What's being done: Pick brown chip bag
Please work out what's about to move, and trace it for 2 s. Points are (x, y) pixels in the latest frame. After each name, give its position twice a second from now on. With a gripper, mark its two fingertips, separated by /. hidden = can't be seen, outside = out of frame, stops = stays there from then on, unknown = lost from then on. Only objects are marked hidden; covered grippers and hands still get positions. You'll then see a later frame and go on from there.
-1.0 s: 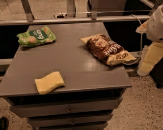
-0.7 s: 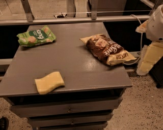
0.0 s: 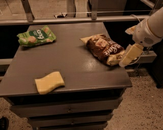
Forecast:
brown chip bag: (107, 50) (107, 50) (106, 48) (105, 45) (105, 43)
robot gripper: (121, 65)/(126, 31) (111, 63)/(121, 36) (108, 58)/(117, 38) (108, 52)/(115, 38) (107, 46)/(112, 39)

